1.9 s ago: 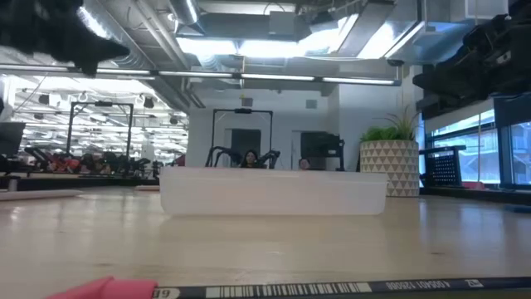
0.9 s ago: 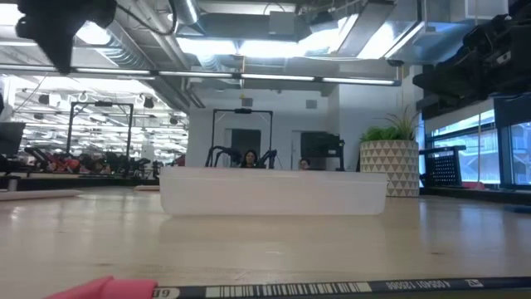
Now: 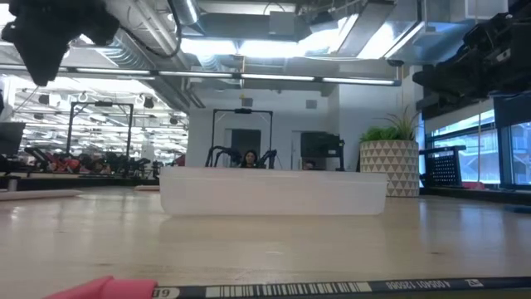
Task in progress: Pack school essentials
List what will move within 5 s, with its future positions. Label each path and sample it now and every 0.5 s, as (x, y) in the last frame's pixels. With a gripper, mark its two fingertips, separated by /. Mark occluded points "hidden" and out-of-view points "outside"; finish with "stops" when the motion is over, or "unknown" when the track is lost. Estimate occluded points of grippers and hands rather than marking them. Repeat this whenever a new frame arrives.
pale pink pen: (25, 195) (25, 195) (25, 195) (25, 195) (25, 195) (28, 195) (41, 189) (87, 151) (178, 95) (243, 115) (241, 147)
robot's left gripper: (39, 86)/(45, 82) (27, 158)/(35, 155) outside/(6, 176) outside/(6, 186) outside outside outside (62, 154)/(62, 153) (166, 92)/(166, 92) (221, 134)/(221, 134) (214, 167)/(214, 167)
robot's right gripper: (415, 77)/(414, 78) (415, 78)/(414, 78) (415, 79)/(414, 79) (423, 42)/(422, 43) (402, 47)/(401, 48) (386, 54)/(385, 55) (414, 62)/(412, 64) (422, 57)/(420, 59) stops

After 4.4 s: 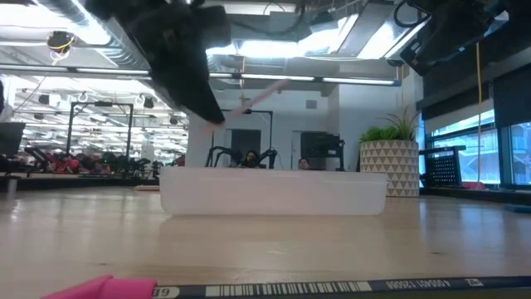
translucent plastic pencil box: (273, 192) (273, 192) (268, 192) (267, 192) (253, 191) stops
pale pink pen: (243, 108) (241, 145) (239, 158) (239, 162) hidden hidden hidden hidden hidden hidden hidden
robot's left gripper: (221, 122)/(221, 122) (217, 159)/(217, 159) (211, 175)/(210, 174) (211, 175)/(211, 174) (208, 193)/(207, 193) (207, 196)/(207, 196) (208, 194)/(206, 194) (213, 153)/(212, 151) (204, 81)/(204, 76) (123, 86)/(123, 80) (128, 110)/(131, 107)
robot's right gripper: (422, 57)/(420, 59) (421, 57)/(420, 59) (422, 58)/(420, 59) (422, 58)/(420, 59) (422, 58)/(420, 59) (422, 57)/(420, 59) (422, 57)/(420, 59) (422, 58)/(420, 59) (384, 52)/(383, 53) (365, 50)/(364, 51) (357, 47)/(356, 49)

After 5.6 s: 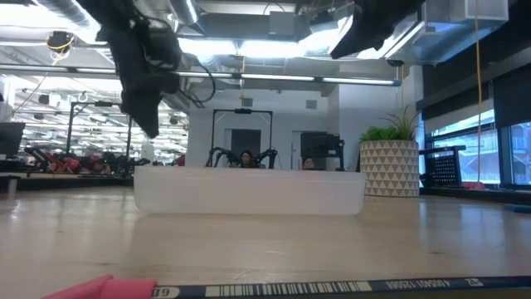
robot's left gripper: (152, 137)/(154, 135) (148, 144)/(150, 143) (145, 145)/(147, 143) (146, 145)/(148, 143) (154, 146)/(153, 143) (150, 169)/(145, 172) (149, 177)/(145, 180) (152, 186)/(148, 189) (158, 172)/(151, 174) (155, 181)/(148, 182) (153, 187)/(146, 188)

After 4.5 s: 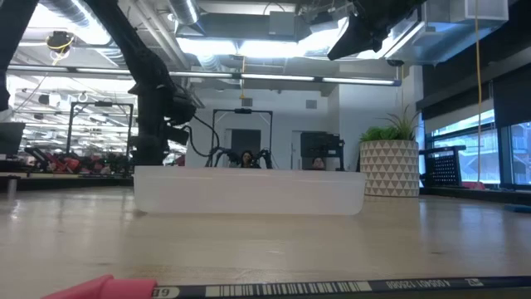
pink stationery pack: hidden hidden hidden hidden hidden (185, 120) (191, 96) (200, 90) (201, 117) (201, 145) (200, 164)
robot's left gripper: (155, 181)/(148, 182) (153, 187)/(146, 188) (154, 187)/(147, 190) (151, 189)/(147, 191) (158, 167)/(157, 168) (175, 131)/(177, 127) (183, 108)/(181, 94) (194, 105)/(191, 90) (189, 163)/(185, 163) (191, 169)/(188, 169) (192, 175)/(188, 174)
robot's right gripper: (329, 57)/(329, 58) (329, 57)/(329, 58) (329, 57)/(329, 58) (329, 57)/(329, 58) (329, 57)/(329, 58) (329, 57)/(329, 58) (329, 58)/(329, 58) (333, 36)/(332, 37) (351, 6)/(349, 8) stops

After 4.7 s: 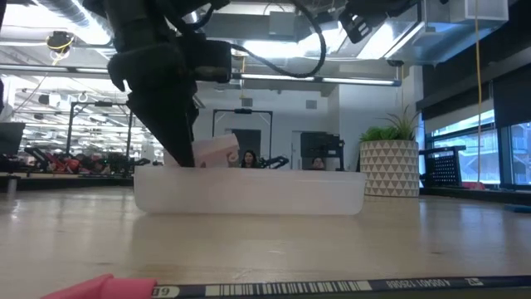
pink stationery pack: (202, 156) (200, 169) (198, 181) (191, 205) stops
robot's left gripper: (193, 169)/(189, 167) (191, 177)/(187, 176) (187, 188)/(182, 188) (188, 187)/(182, 188) (198, 138)/(200, 125) (187, 109)/(181, 98) (184, 97)/(183, 88) (182, 104)/(187, 100) (179, 106)/(186, 103) (182, 104)/(186, 99) (183, 103)/(186, 97)
robot's right gripper: (350, 5)/(348, 7) (350, 4)/(348, 6) (350, 4)/(348, 6) (350, 4)/(348, 6) (349, 4)/(348, 6) (349, 4)/(348, 6) (338, 9)/(337, 11) (317, 91)/(317, 91) (300, 113)/(302, 113) (289, 147)/(295, 150) (296, 178)/(303, 179)

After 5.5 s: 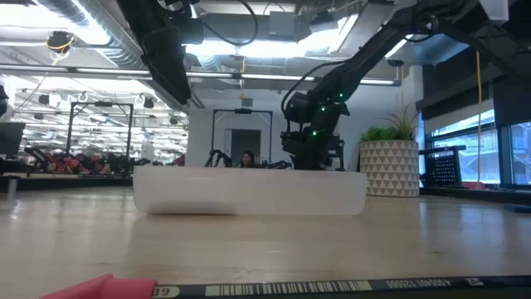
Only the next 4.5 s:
yellow-handled scissors: hidden hidden hidden hidden (260, 163) (267, 155) (263, 142) (257, 127) (260, 127) (264, 146)
robot's left gripper: (183, 103)/(187, 97) (183, 103)/(187, 97) (183, 103)/(187, 97) (182, 103)/(186, 97) (182, 103)/(187, 97) (178, 105)/(182, 100) (176, 106)/(179, 101) (176, 106)/(179, 101) (177, 102)/(176, 95) (177, 97)/(168, 88)
robot's right gripper: (295, 188)/(301, 189) (298, 194)/(303, 194) (302, 195)/(303, 195) (301, 190)/(301, 190) (288, 167)/(288, 168) (294, 153)/(294, 153) (299, 150)/(299, 150) (293, 122)/(292, 123) (290, 115)/(290, 116) (292, 152)/(292, 153)

